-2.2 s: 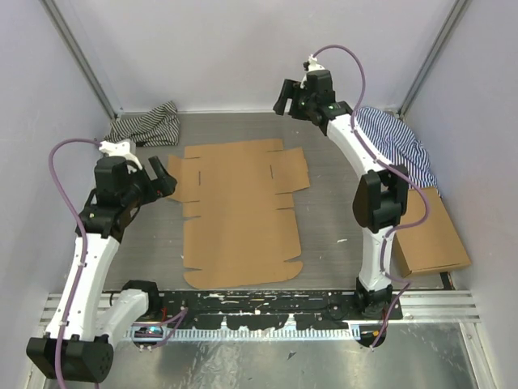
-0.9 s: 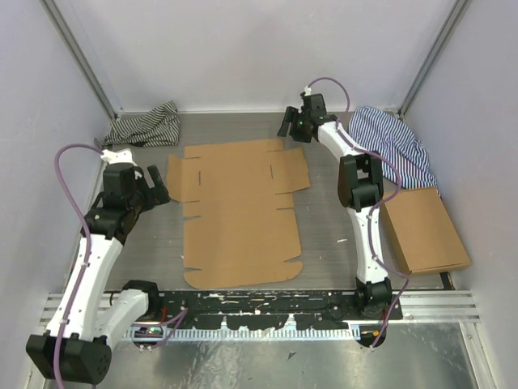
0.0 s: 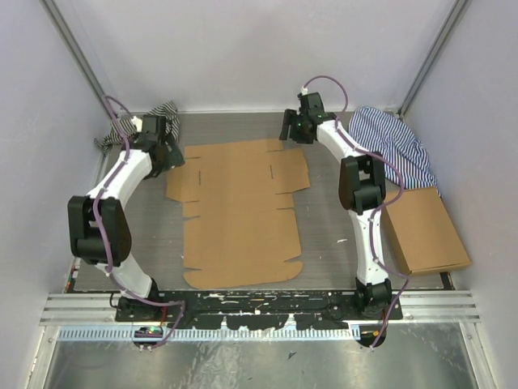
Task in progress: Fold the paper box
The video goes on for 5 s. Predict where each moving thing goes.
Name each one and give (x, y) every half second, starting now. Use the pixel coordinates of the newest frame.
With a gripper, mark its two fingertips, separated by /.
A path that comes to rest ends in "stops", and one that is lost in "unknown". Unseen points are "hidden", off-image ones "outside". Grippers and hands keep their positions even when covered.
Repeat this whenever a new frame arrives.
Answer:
robot's left gripper: (155, 173)/(177, 164) (180, 143)/(199, 134) (183, 145)/(201, 137) (183, 152)/(200, 145) stops
robot's right gripper: (280, 139)/(296, 141) (274, 130)/(294, 133) (270, 135)/(289, 139) (263, 139)/(281, 141) (262, 140)/(280, 142) (258, 135)/(275, 139) (242, 134)/(257, 137) (263, 142)/(281, 146) (274, 139)/(293, 143) (272, 143)/(286, 147) (273, 146)/(280, 148)

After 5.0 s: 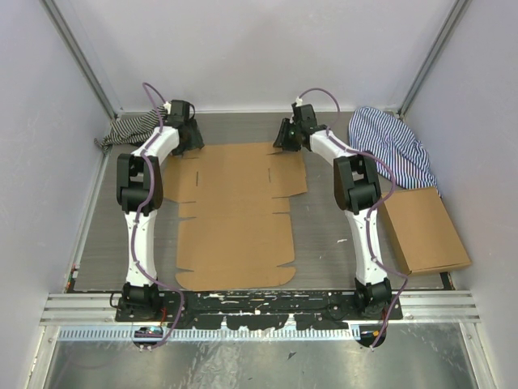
flat brown cardboard box blank: (235, 215) (239, 219) (244, 221) (246, 220) (246, 221) (247, 221) (249, 222) (253, 225) (254, 228) (253, 234) (253, 234)
robot's left gripper: (184, 153)/(199, 148) (183, 156)/(199, 151) (182, 156)/(199, 149) (182, 149)/(200, 142) (187, 147)/(203, 140) (188, 146)/(200, 139) (192, 142)/(198, 139) (195, 145)/(199, 143) (214, 142)/(217, 140) (206, 156)/(214, 151) (193, 156)/(203, 149)
robot's right gripper: (273, 146)/(280, 148) (272, 143)/(272, 143) (282, 142)/(282, 142) (286, 140)/(286, 140) (285, 142)/(285, 142) (284, 140)/(284, 140) (285, 140)/(285, 140) (287, 143)/(287, 143) (286, 148)/(286, 148) (285, 154)/(285, 155) (291, 154)/(292, 154)

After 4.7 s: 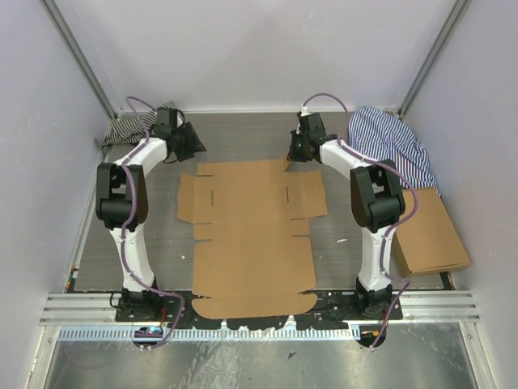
robot's left gripper: (194, 155)/(205, 149) (195, 154)/(205, 148) (199, 151)/(206, 146) (213, 152)/(219, 147) (216, 155)/(222, 151) (219, 159)/(225, 155) (225, 158)/(231, 154) (227, 164)/(232, 161) (222, 166)/(231, 161) (199, 157)/(213, 149) (187, 221)/(204, 210)
robot's right gripper: (289, 158)/(289, 159) (292, 151)/(293, 151) (292, 150)/(292, 150) (290, 150)/(290, 150) (287, 153)/(291, 153) (278, 156)/(288, 157) (273, 158)/(283, 160) (273, 160)/(280, 161) (273, 159)/(282, 161) (292, 142)/(311, 145) (304, 212)/(328, 216)

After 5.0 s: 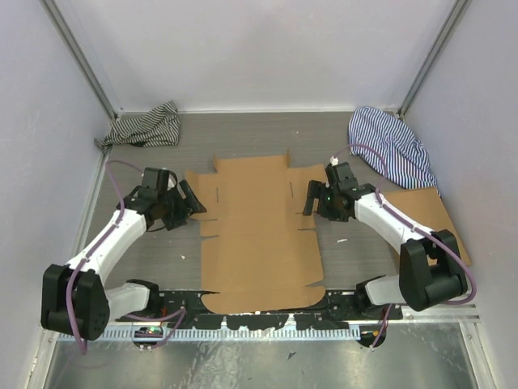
robot's left gripper: (187, 221)/(204, 210) (192, 227)/(209, 215) (199, 228)/(216, 219) (202, 223)/(218, 215) (203, 223)/(219, 216) (203, 223)/(219, 217) (201, 224)/(218, 217) (191, 232)/(209, 226) (198, 229)/(214, 223) (198, 226)/(214, 221) (201, 222)/(215, 216)
robot's right gripper: (304, 213)/(328, 218) (300, 216)/(323, 221) (299, 221)/(321, 225) (295, 220)/(315, 223) (286, 210)/(307, 212) (273, 219)/(292, 220) (269, 219)/(287, 219) stops

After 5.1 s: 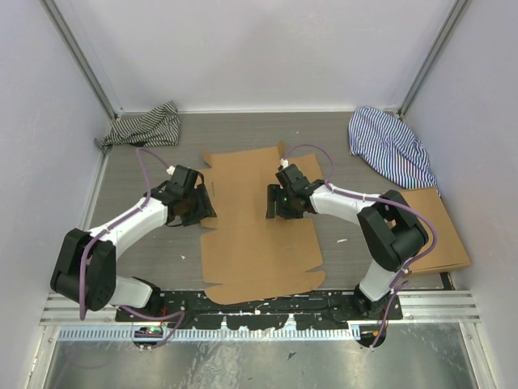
flat brown cardboard box blank: (256, 223) (253, 221) (253, 221) (252, 220) (252, 217) (252, 217) (252, 217) (252, 215) (254, 207) (250, 211) (244, 221)
robot's left gripper: (202, 221)/(216, 215) (224, 216)/(237, 210) (228, 217)/(240, 212) (216, 199)/(231, 195) (192, 164)/(208, 157) (189, 150)/(202, 144) (191, 153)/(203, 148) (202, 147)/(202, 147) (201, 134)/(201, 134) (203, 141)/(203, 141) (196, 149)/(196, 149)
robot's right gripper: (267, 217)/(284, 218) (265, 216)/(282, 217) (265, 216)/(282, 217) (269, 210)/(288, 210) (282, 160)/(301, 161) (283, 156)/(301, 156) (280, 159)/(298, 159) (280, 160)/(297, 160) (281, 155)/(299, 155) (292, 137)/(313, 136) (292, 152)/(312, 151)

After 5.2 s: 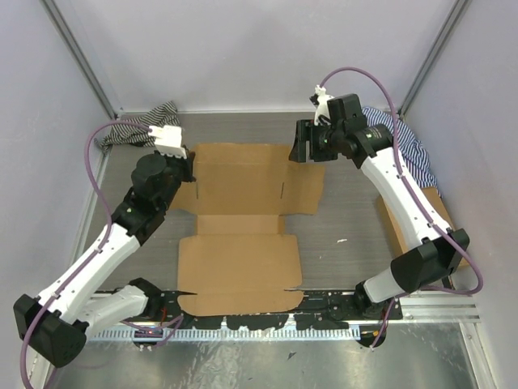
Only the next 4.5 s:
flat brown cardboard box blank: (241, 225) (242, 224) (241, 227) (238, 230) (253, 223) (248, 227) (244, 229) (252, 230) (259, 228) (261, 234)
robot's left gripper: (193, 152)/(193, 152) (197, 153)/(197, 153) (184, 153)/(201, 155) (193, 160)/(212, 159) (195, 171)/(214, 163) (208, 160)/(228, 159) (208, 167)/(228, 170) (226, 177)/(229, 178) (223, 176)/(223, 176) (228, 186)/(228, 186)
robot's right gripper: (291, 158)/(310, 156) (295, 159)/(303, 159) (301, 161)/(301, 161) (280, 161)/(281, 161) (272, 146)/(272, 146) (271, 154)/(271, 154) (269, 156)/(269, 156) (267, 158)/(268, 157) (284, 151)/(300, 148) (314, 135)/(320, 135)

